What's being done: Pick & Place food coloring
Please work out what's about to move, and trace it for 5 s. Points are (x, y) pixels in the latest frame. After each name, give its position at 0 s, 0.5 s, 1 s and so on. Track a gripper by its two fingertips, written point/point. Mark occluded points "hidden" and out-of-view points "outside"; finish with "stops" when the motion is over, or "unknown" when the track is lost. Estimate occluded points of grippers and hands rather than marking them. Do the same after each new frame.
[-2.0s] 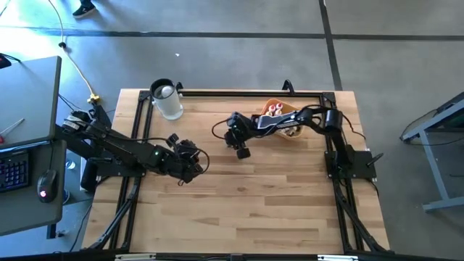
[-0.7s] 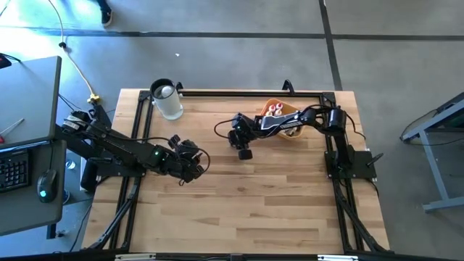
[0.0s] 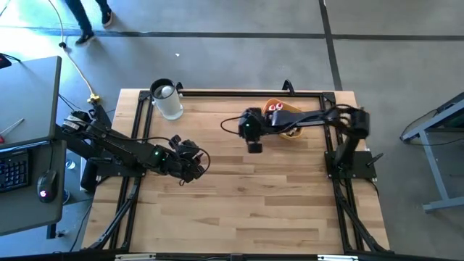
robot's left gripper: (199, 147)/(203, 153) (199, 147)/(203, 153) (198, 147)/(203, 153) (175, 135)/(180, 141) (183, 154)/(183, 161) (183, 148)/(183, 155) stops
robot's right gripper: (245, 135)/(245, 133) (287, 124)/(288, 122) (286, 128)/(288, 122) (297, 123)/(301, 118) (295, 128)/(297, 122) (293, 124)/(294, 118) (292, 139)/(293, 133) (293, 144)/(293, 138) stops

